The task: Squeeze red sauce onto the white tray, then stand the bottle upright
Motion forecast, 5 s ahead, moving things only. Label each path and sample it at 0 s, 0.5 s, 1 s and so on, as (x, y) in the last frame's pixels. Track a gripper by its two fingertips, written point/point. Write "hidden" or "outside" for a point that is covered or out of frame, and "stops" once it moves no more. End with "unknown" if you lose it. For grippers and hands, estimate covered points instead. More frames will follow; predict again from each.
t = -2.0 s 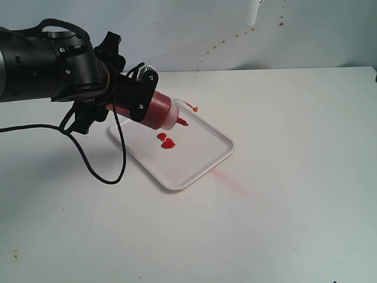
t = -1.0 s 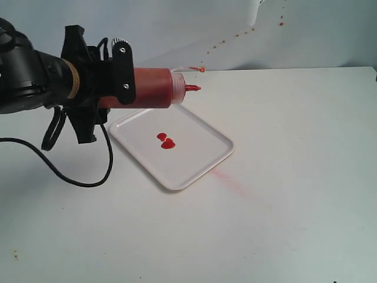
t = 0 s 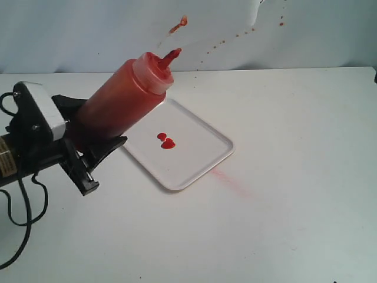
red sauce squeeze bottle: (120, 103) (112, 105) (122, 121) (159, 127) (155, 138) (155, 142) (161, 137) (164, 134) (177, 137) (177, 137) (179, 139)
robot's left gripper: (102, 104)/(125, 138) (102, 111)/(128, 144) (110, 122)/(133, 154) (152, 132)/(169, 175) (167, 155)/(181, 193) (177, 153)/(189, 190) (177, 153)/(189, 189) (185, 149)/(196, 187) (196, 151)/(208, 190) stops
robot's right gripper: outside (338, 36)/(338, 36) (195, 146)/(237, 104) (158, 187)/(181, 137) (158, 169)/(175, 131) (159, 156)/(181, 114) (160, 157)/(185, 111) (165, 155)/(192, 110) (162, 158)/(188, 113) stops

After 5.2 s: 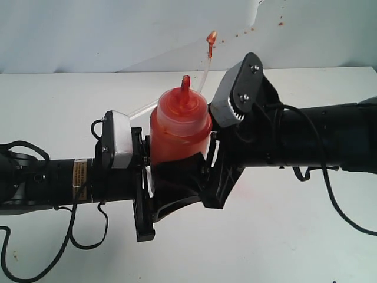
red sauce squeeze bottle: (180, 140) (176, 134) (176, 134) (180, 135) (201, 135) (226, 136) (228, 145) (222, 159) (217, 163) stops
robot's left gripper: (196, 154)/(207, 193) (196, 150)/(208, 188) (196, 150)/(208, 188) (196, 142)/(213, 202) (192, 137)/(212, 194) (201, 144)/(215, 209) (200, 145)/(214, 210) (166, 123)/(190, 171) (157, 116)/(182, 160) stops
robot's right gripper: (159, 169)/(184, 125) (154, 165)/(173, 127) (155, 165)/(174, 127) (162, 162)/(182, 127) (182, 156)/(204, 123) (207, 151)/(231, 123) (207, 160)/(230, 137) (202, 179)/(222, 156) (200, 182)/(220, 159) (198, 177)/(218, 154) (198, 177)/(217, 154)

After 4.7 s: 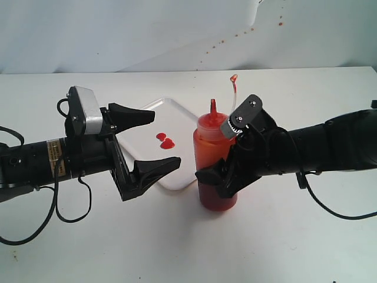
red sauce squeeze bottle: (216, 162) (215, 162) (211, 167) (209, 169) (210, 169) (210, 169) (210, 170) (211, 174) (215, 178) (214, 179) (208, 182)
robot's right gripper: (198, 177)/(217, 154) (198, 177)/(217, 154) (191, 189)/(209, 163) (194, 187)/(213, 163) (194, 187)/(214, 162) (194, 188)/(214, 162) (194, 187)/(214, 163) (188, 196)/(217, 159) (196, 199)/(225, 161) (198, 215)/(227, 179) (200, 232)/(226, 192)

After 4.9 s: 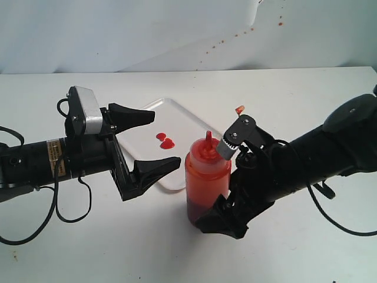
robot's left gripper: (157, 116)/(182, 160) (157, 116)/(182, 160) (157, 116)/(182, 160) (157, 115)/(182, 159) (109, 65)/(122, 84) (49, 69)/(49, 69) outside outside outside outside outside
robot's right gripper: (197, 228)/(224, 189) (205, 241)/(230, 201) (214, 234)/(242, 191) (234, 189)/(271, 135) (282, 50)/(352, 17) (283, 45)/(354, 15) stops

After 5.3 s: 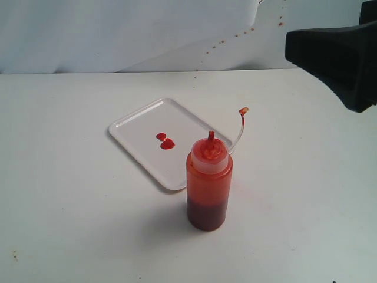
robot's right gripper: (284, 44)/(355, 13) (284, 44)/(355, 13) (284, 44)/(355, 13) (284, 44)/(355, 13) (284, 44)/(355, 13) (284, 44)/(355, 13) (284, 44)/(355, 13) outside outside outside outside

